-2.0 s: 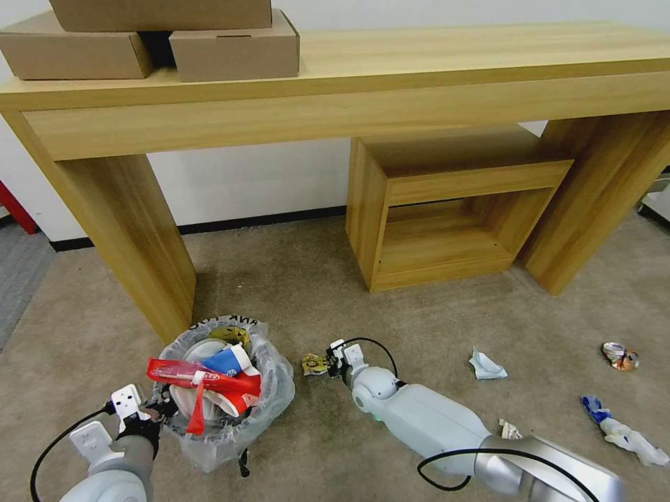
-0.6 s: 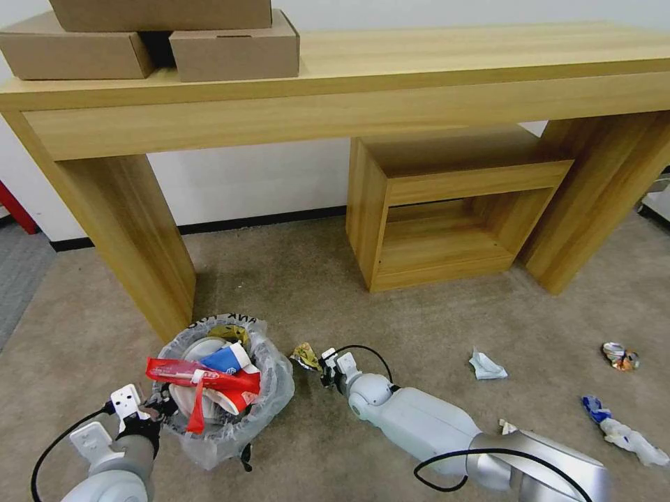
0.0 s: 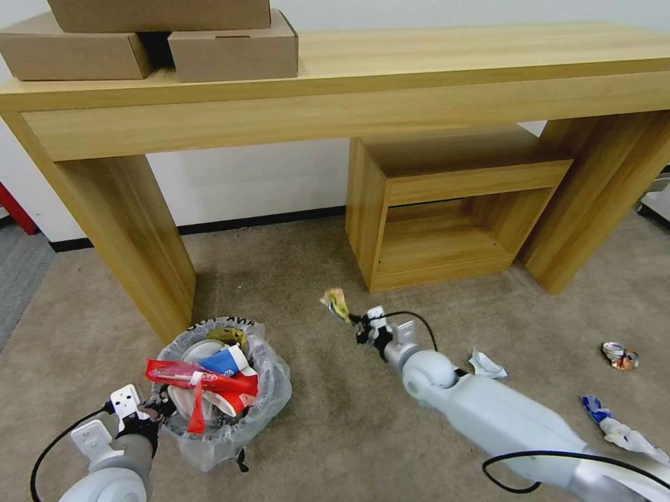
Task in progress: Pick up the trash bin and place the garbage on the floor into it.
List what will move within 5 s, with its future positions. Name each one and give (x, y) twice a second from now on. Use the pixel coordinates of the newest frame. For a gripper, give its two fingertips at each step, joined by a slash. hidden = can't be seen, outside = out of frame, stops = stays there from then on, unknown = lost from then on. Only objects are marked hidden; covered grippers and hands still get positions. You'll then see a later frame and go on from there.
crumpled yellow wrapper: (336, 305) (286, 274) (228, 320) (218, 352) (216, 354) (219, 354) (221, 354) (223, 354) (225, 357) stops
crumpled white receipt: hidden (511, 433) (511, 435) hidden (513, 440) (513, 440) (513, 440) (510, 437) (502, 430) (471, 410) (418, 385)
long tan paper sleeve: hidden hidden hidden hidden hidden hidden hidden hidden (595, 500) (543, 484) (475, 449)
robot's right gripper: (350, 317)/(350, 317) (312, 278)/(312, 278) (251, 338)/(251, 338) (245, 361)/(244, 361) (240, 364)/(240, 364) (243, 349)/(226, 370) (255, 323)/(221, 359) (328, 237)/(290, 252) (438, 222)/(398, 223) (467, 238)/(426, 235) (467, 242)/(427, 239)

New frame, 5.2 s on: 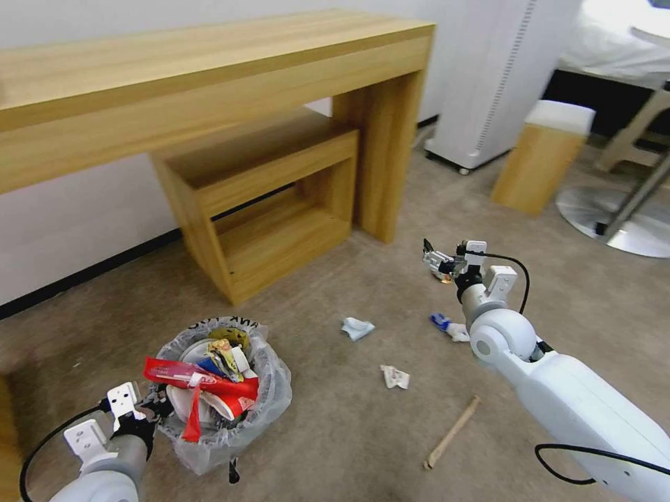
crumpled white receipt: (395, 376) (372, 372) (367, 372) (362, 372) stops
long tan paper sleeve: (452, 433) (430, 420) (426, 419) (421, 417) stops
robot's right gripper: (466, 242)/(426, 239) (465, 244)/(425, 241) (464, 247)/(424, 244) (461, 243)/(421, 240) (456, 246)/(419, 243) (436, 287)/(399, 282) (426, 348)/(391, 343) (401, 356)/(367, 357) (376, 366)/(343, 369) (376, 367)/(347, 370) (370, 370)/(356, 372)

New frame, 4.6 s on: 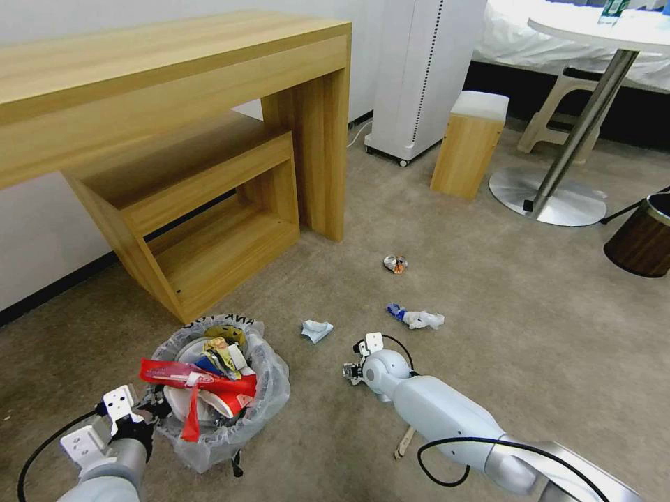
crumpled white receipt: (358, 373) (358, 373) (358, 373) (359, 375) (359, 376) (361, 379) hidden hidden (373, 304) (276, 264) (239, 323)
robot's right gripper: (376, 367)/(348, 370) (369, 371)/(357, 373) (362, 368)/(361, 368) (365, 367)/(361, 368) (374, 369)/(353, 374) (380, 375)/(354, 381) (372, 378)/(363, 380) (374, 376)/(374, 376) (366, 298)/(366, 298) (279, 271)/(279, 272) (239, 339)/(239, 339)

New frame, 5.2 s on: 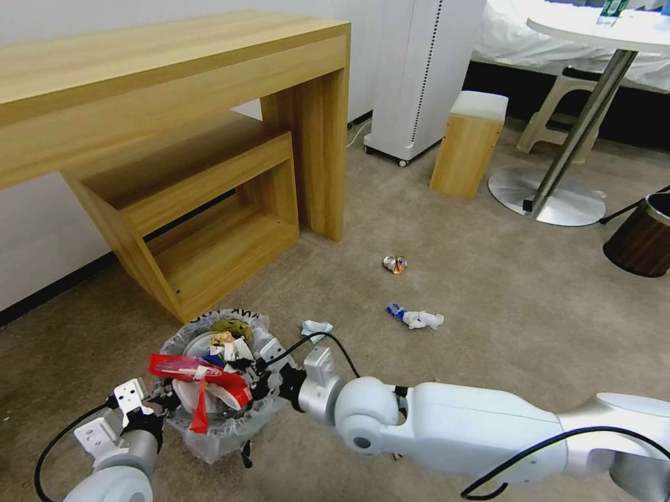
crumpled white receipt: (224, 346) (226, 359) (234, 365) (237, 365) (242, 369) (245, 370) stops
robot's right gripper: (230, 364)/(230, 364) (223, 370)/(223, 370) (242, 369)/(233, 375) (252, 358)/(221, 376) (246, 340)/(203, 365) (229, 299)/(186, 321) (335, 231)/(299, 237) (417, 242)/(385, 229) (452, 333)/(419, 313) (475, 391)/(443, 362) (447, 415)/(415, 389)

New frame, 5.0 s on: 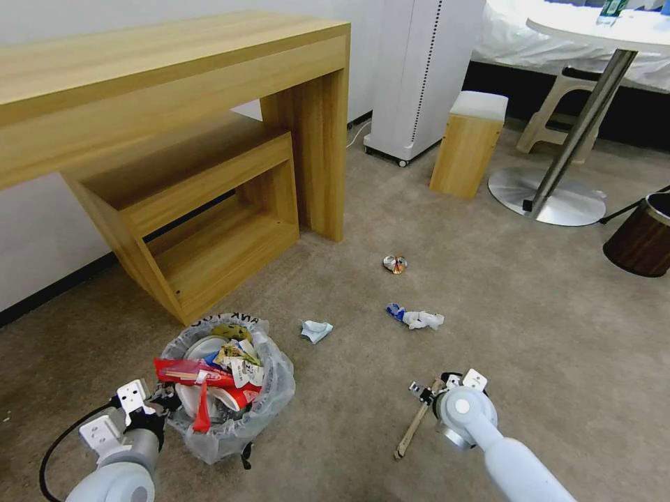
long tan paper sleeve: (418, 418) (418, 418) (418, 418) (418, 418) (427, 415) (436, 411) (380, 365) (307, 308) (243, 269) (215, 300) (196, 339)
robot's right gripper: (447, 415)/(415, 389) (442, 422)/(409, 398) (430, 426)/(406, 409) (424, 427)/(412, 418) (426, 428)/(423, 426) (431, 423)/(431, 423) (412, 309)/(412, 309) (320, 247)/(320, 247) (248, 286)/(248, 286) (219, 317)/(219, 317) (204, 348)/(204, 348)

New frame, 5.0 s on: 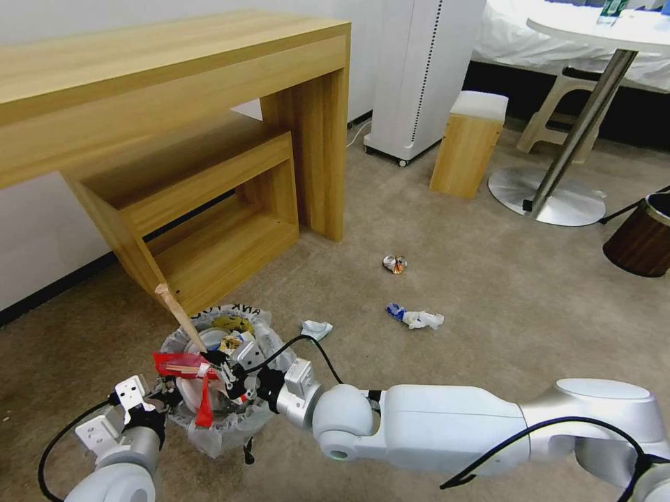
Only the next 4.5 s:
trash bin with plastic liner: (226, 379) (228, 379) (227, 380) (227, 382) (227, 381) (229, 380) (230, 385) (231, 394) (233, 403) (233, 409)
crumpled yellow wrapper: (237, 346) (238, 346) (242, 348) (246, 351) (246, 349) (243, 348) (245, 354) (249, 363) (254, 372) (255, 378)
crumpled white receipt: (247, 365) (248, 365) (249, 366) (250, 368) (249, 367) (248, 367) (250, 373) (254, 384) (257, 394) (258, 402)
long tan paper sleeve: (196, 339) (207, 357) (217, 360) (227, 358) (225, 360) (221, 361) (222, 367) (224, 375) (225, 383) (227, 389)
robot's left gripper: (173, 375)/(174, 375) (174, 374)/(174, 374) (176, 374)/(176, 374) (176, 375)/(176, 374) (175, 374)/(176, 374) (175, 374)/(175, 374) (172, 375)/(172, 375) (170, 375)/(171, 374) (178, 384)/(179, 384) (180, 391)/(181, 391)
robot's right gripper: (204, 348)/(204, 348) (212, 372)/(212, 372) (232, 377)/(232, 377) (245, 379)/(244, 380) (243, 360)/(224, 382) (246, 348)/(209, 386) (251, 314)/(211, 345) (301, 253)/(260, 269) (361, 226)/(321, 234) (420, 220)/(380, 219)

